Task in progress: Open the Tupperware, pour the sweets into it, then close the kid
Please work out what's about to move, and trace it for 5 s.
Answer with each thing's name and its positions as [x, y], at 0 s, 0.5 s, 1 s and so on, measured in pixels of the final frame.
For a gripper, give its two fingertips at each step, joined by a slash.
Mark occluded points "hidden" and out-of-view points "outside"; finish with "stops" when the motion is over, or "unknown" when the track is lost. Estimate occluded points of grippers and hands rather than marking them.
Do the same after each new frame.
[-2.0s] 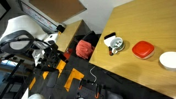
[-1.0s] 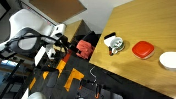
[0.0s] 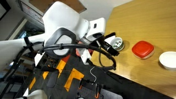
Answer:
gripper: [118, 54]/[108, 47] [121, 53]/[111, 46] [133, 53]/[123, 44] [146, 54]/[132, 47] [147, 55]/[133, 48] [148, 56]/[138, 51] [152, 55]/[142, 49] [153, 55]/[144, 50] [153, 56]/[146, 52] [152, 54]/[148, 52] [151, 51]/[148, 49]

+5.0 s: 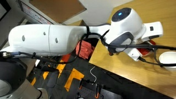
red plastic lid: [144, 48] [144, 45] [143, 45] [144, 45] [145, 43] [142, 43] [138, 38] [134, 33] [130, 28] [132, 26] [132, 27]
gripper: [151, 51]/[148, 49] [150, 47]/[147, 46] [150, 48]/[146, 46] [151, 48]/[148, 46] [151, 46]/[148, 44] [148, 46]/[144, 44] [142, 41]/[139, 39] [134, 31]/[131, 29] [134, 31]/[132, 29] [136, 28]/[133, 27] [137, 30]/[135, 29]

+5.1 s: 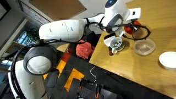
red plastic lid: [133, 28] [133, 32] [134, 36] stops
white mug with green band: [117, 45] [117, 45] [117, 45] [117, 45] [117, 45] [117, 45] [117, 45] [117, 45] [117, 45] [117, 43] [116, 41]
pile of wrapped sweets: [117, 44] [117, 44] [117, 44] [117, 44] [117, 44] [117, 44] [117, 44] [117, 44] [117, 44] [117, 42] [116, 40]
gripper: [137, 31]/[135, 29] [136, 32]/[132, 29] [136, 29]/[127, 25] [131, 31]/[119, 30] [129, 36]/[117, 36] [129, 36]/[117, 36] [126, 38]/[115, 39] [129, 41]/[118, 42] [127, 42]/[120, 43] [124, 42]/[122, 43] [123, 40]/[122, 40]

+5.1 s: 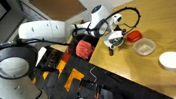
white mug with green band: [116, 40] [126, 39] [136, 38] [145, 36] [146, 37] [154, 31] [154, 33] [152, 35] [151, 38] [149, 41] [147, 40]
pile of wrapped sweets: [116, 40] [127, 38] [137, 36] [146, 35] [148, 36] hidden hidden hidden hidden hidden hidden
gripper: [123, 38]/[122, 38] [128, 32]/[126, 32] [143, 30]/[142, 31] [154, 27]/[152, 28] [154, 28]/[153, 30] [158, 20]/[157, 22] [154, 18]/[153, 20] [148, 26]/[148, 28] [148, 30]/[148, 31] [144, 33]/[145, 34] [140, 32]/[141, 33]

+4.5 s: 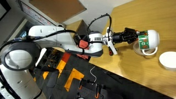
white mug with green band: [149, 41] [147, 40] [147, 40] [147, 40] [148, 40] [149, 38] [144, 36] [138, 32] [130, 32] [121, 33] [119, 36]
gripper: [144, 33]/[144, 34] [140, 32]/[141, 33] [140, 34]/[140, 35] [140, 34]/[140, 35] [141, 34]/[141, 35] [140, 32]/[141, 33] [140, 31]/[141, 32] [135, 27]/[135, 28] [126, 25]/[126, 26] [119, 27]/[119, 28] [119, 31]/[119, 31]

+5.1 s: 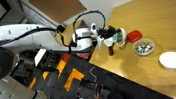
white mug with green band: [119, 36] [114, 41] [113, 43] [112, 44] [113, 43] [115, 43] [116, 43] stops
gripper: [119, 31]/[119, 32] [116, 36]/[116, 37] [117, 39]/[116, 40] [116, 39]/[116, 40] [118, 38]/[117, 39] [121, 39]/[120, 40] [121, 40]/[120, 41] [123, 36]/[118, 39] [125, 28]/[116, 34] [130, 27]/[120, 35] [133, 26]/[123, 34]

